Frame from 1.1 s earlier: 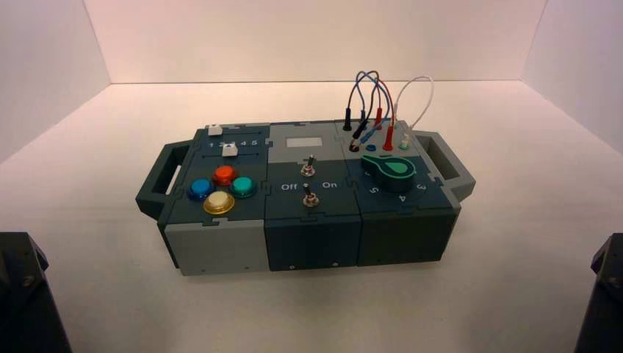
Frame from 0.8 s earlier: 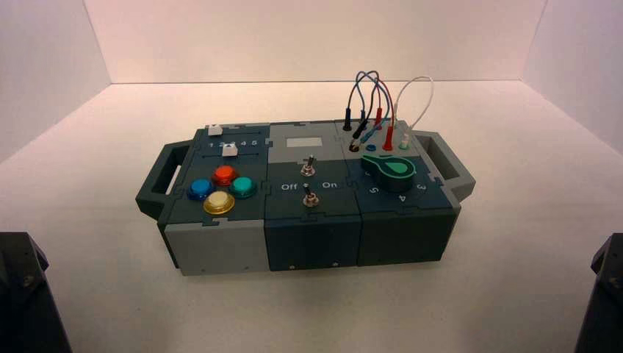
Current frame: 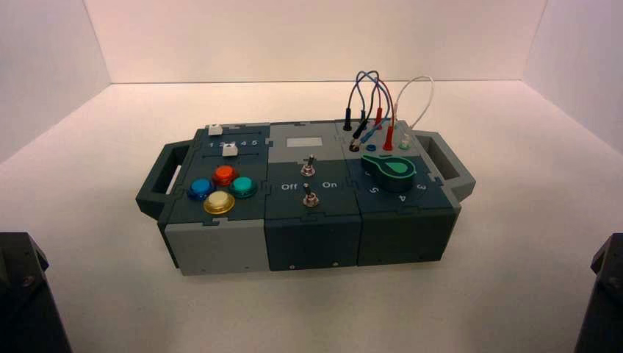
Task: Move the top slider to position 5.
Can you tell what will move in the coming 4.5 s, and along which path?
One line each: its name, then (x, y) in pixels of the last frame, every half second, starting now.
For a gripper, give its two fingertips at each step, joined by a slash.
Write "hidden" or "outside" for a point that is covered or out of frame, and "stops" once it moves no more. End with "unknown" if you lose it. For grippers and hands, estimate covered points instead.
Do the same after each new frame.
white slider knob: (215, 130) (215, 130) (215, 130) (215, 130) (215, 130) (216, 130) (222, 130) (233, 129) (249, 129) (255, 129)
robot's left gripper: outside outside (142, 23)/(143, 23) (178, 65)/(178, 65) (198, 103)/(198, 103) (201, 122)/(201, 122) (211, 124)/(212, 124) (228, 124)/(228, 124) (248, 124)/(248, 124) (258, 125)/(258, 125)
robot's right gripper: outside outside outside (377, 16)/(377, 16) (376, 16)/(376, 16) (376, 15)/(376, 15) (376, 14)/(377, 14) (374, 24)/(375, 24) stops

